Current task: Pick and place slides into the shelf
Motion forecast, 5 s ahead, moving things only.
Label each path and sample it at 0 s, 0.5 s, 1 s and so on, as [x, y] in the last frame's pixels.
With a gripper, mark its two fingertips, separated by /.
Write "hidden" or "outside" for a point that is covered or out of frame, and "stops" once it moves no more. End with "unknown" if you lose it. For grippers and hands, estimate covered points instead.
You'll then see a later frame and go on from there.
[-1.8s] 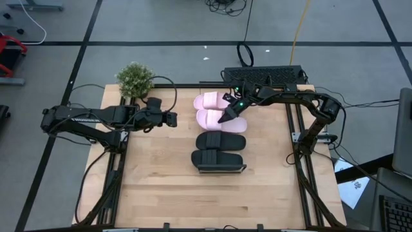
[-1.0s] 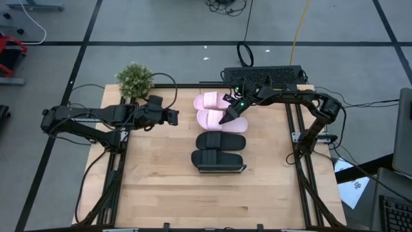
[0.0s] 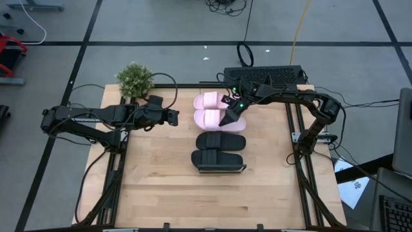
robot's right gripper: [219, 126]/[219, 125] [220, 126]/[221, 124] [221, 123]/[221, 121] [243, 125]/[244, 123] [243, 129]/[245, 126] [241, 127]/[243, 125] [242, 125]/[243, 123] [243, 126]/[245, 124] [241, 127]/[243, 125] [240, 123]/[241, 121] [241, 119]/[243, 117]

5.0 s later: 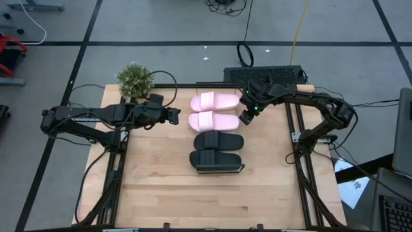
robot's left gripper: [177, 110]/[180, 110] [167, 119]/[171, 120] [180, 125]/[183, 124] [187, 123]/[190, 123] [188, 121]/[191, 121] [192, 123]/[194, 122] [177, 120]/[180, 120] [164, 110]/[165, 112] [160, 131]/[158, 135] [170, 157]/[168, 162] [176, 147]/[174, 151]
robot's right gripper: [241, 119]/[243, 117] [242, 109]/[244, 106] [243, 106]/[245, 103] [243, 106]/[245, 103] [243, 104]/[245, 102] [243, 104]/[245, 102] [246, 106]/[248, 103] [260, 100]/[262, 97] [283, 109]/[283, 106] [271, 120]/[270, 118] [271, 124]/[270, 121]

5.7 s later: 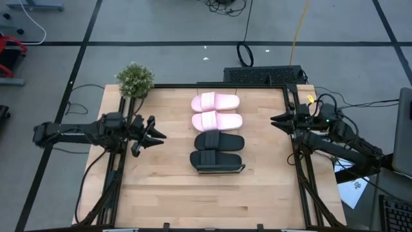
robot's left gripper: [167, 138]/[165, 142] [167, 145]/[165, 150] stops
robot's right gripper: [271, 123]/[271, 119] [265, 124]/[265, 120] [264, 127]/[264, 123] [259, 129]/[259, 126] stops

